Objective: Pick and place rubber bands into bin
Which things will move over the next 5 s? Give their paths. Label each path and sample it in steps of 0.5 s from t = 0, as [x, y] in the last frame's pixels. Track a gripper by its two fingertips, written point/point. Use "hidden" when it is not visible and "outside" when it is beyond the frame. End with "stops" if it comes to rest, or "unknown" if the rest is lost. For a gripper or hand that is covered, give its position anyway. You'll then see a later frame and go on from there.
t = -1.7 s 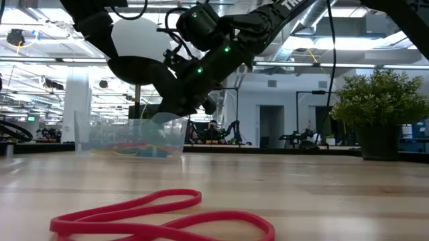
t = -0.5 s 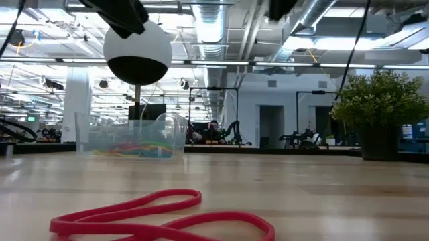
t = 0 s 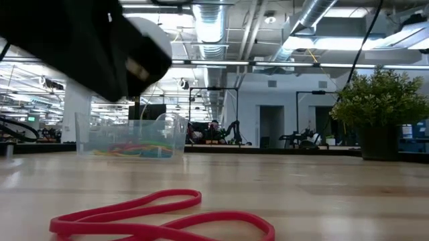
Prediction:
red rubber band: [163, 220] [163, 220] [170, 220] [140, 180] [129, 93] [133, 85] [117, 131] [121, 146] stops
robot's left gripper: [122, 86]/[119, 84] [122, 179]/[10, 192] [145, 225]/outside [95, 176]/[94, 176] [141, 14]/[141, 14] [130, 73]/[130, 73] [115, 108]/[115, 108] [115, 107]/[115, 111] [97, 36]/[98, 37] [83, 1]/outside outside

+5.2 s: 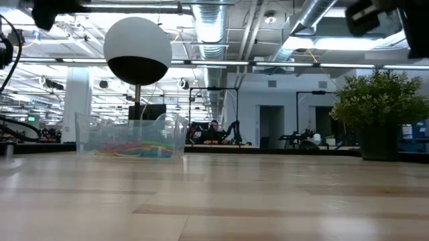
robot's left gripper: [92, 7]/outside [89, 27]/[90, 21] [86, 41]/[86, 34] [70, 12]/[59, 1] outside outside [58, 1]/outside [75, 44]/[61, 38] stops
robot's right gripper: outside outside outside outside outside outside outside outside outside/[366, 10] [379, 16]/[363, 26] [379, 18]/[363, 29]

